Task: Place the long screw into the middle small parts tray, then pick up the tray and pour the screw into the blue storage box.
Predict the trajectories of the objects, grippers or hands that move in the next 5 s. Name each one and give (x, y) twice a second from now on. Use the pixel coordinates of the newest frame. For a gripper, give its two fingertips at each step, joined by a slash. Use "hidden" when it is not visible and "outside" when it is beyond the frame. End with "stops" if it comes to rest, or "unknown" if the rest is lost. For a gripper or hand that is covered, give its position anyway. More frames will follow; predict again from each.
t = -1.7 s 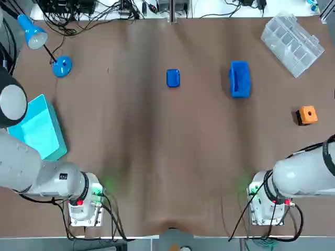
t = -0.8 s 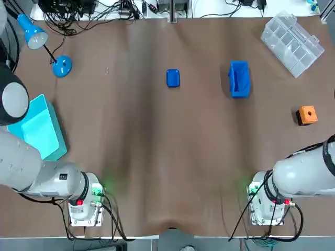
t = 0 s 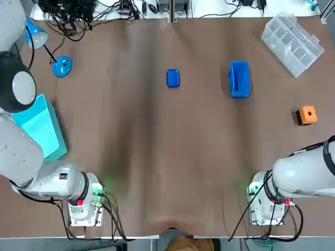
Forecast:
long screw: (108, 71) (108, 71) (108, 71) (108, 71) (108, 71) (108, 71) (108, 71) (108, 71) (109, 71) (109, 65) (118, 58)
left gripper: (73, 27)/(91, 29) (82, 39)/(98, 39) (91, 51)/(105, 50) (96, 60)/(110, 57) (100, 67)/(112, 62) (102, 70)/(113, 66) (104, 73)/(114, 69) (106, 73)/(113, 70) (108, 72)/(110, 71) (108, 65)/(110, 64) (117, 58)/(119, 57)

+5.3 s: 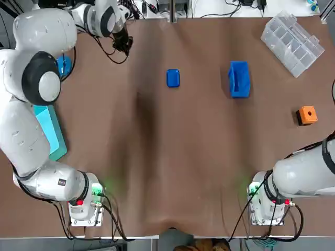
long screw: (127, 55) (148, 64) (163, 71) (167, 73) (170, 75) (173, 77) stops
left gripper: (126, 55)/(128, 54) (147, 64)/(149, 64) (162, 71)/(164, 70) (165, 72)/(168, 72) (168, 74)/(173, 73) (167, 73)/(176, 71) (149, 57)/(163, 55) (116, 30)/(132, 26) (71, 18)/(89, 17) outside outside
right gripper: outside outside outside outside outside (229, 28)/(244, 26) (215, 38)/(229, 36) (197, 50)/(210, 48) (182, 64)/(194, 63) (177, 71)/(187, 71) (177, 74)/(186, 75)

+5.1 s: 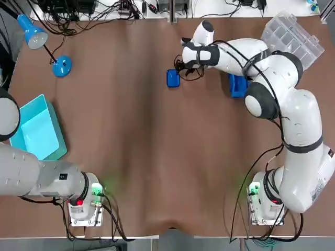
long screw: (173, 77) (173, 77) (173, 77) (173, 77) (173, 77) (173, 77) (173, 77) (172, 77) (172, 74) (175, 65) (185, 50)
small blue parts tray: (173, 78) (173, 78) (173, 78) (173, 78) (173, 78) (173, 78) (172, 78) (171, 77) (172, 75) (175, 65) (185, 50)
right gripper: (176, 74)/(186, 76) (176, 75)/(184, 78) (175, 77)/(183, 80) (175, 77)/(182, 81) (176, 78)/(181, 81) (176, 78)/(180, 80) (177, 78)/(179, 80) (175, 76)/(178, 78) (176, 73)/(179, 75) (180, 64)/(182, 66) (190, 50)/(192, 51)

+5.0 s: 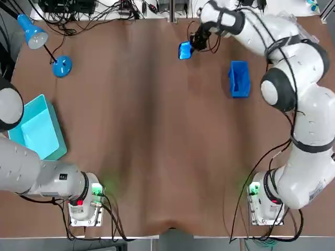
long screw: (185, 50) (208, 51) (231, 51) (243, 56) (246, 61) (246, 63) (247, 65) (247, 65) (247, 66) (246, 66) hidden
small blue parts tray: (185, 50) (208, 51) (231, 51) (243, 56) (246, 61) (247, 62) (248, 64) (248, 64) (247, 64) (246, 64) (243, 66)
right gripper: (190, 50)/(192, 51) (214, 50)/(216, 51) (237, 49)/(239, 51) (249, 54)/(251, 55) (251, 57)/(253, 58) (251, 57)/(253, 58) (252, 57)/(254, 58) (251, 57)/(253, 58) (250, 56)/(252, 56) (248, 55)/(251, 56) (245, 57)/(247, 58)

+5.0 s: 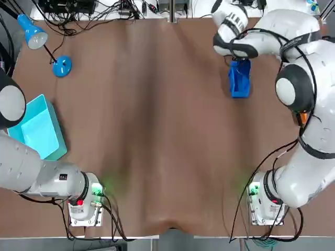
small blue parts tray: (243, 66) (247, 66) (246, 68) (245, 69) (241, 64) (224, 58) (198, 57) (172, 62) (166, 69) (160, 76) (157, 81)
right gripper: (245, 57)/(247, 58) (248, 56)/(250, 57) (247, 59)/(249, 60) (246, 60)/(248, 60) (243, 56)/(245, 57) (228, 53)/(231, 54) (204, 55)/(206, 56) (177, 62)/(179, 63) (171, 69)/(173, 70) (165, 76)/(167, 77) (163, 77)/(167, 79)

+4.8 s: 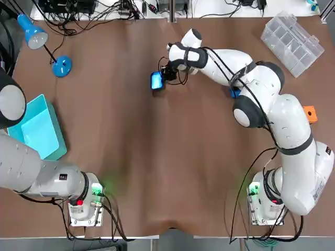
right gripper: (161, 80)/(164, 82) (166, 73)/(172, 75) (171, 67)/(181, 69) (182, 57)/(194, 59) (218, 35)/(229, 35) (254, 12)/(263, 10) outside outside outside outside outside

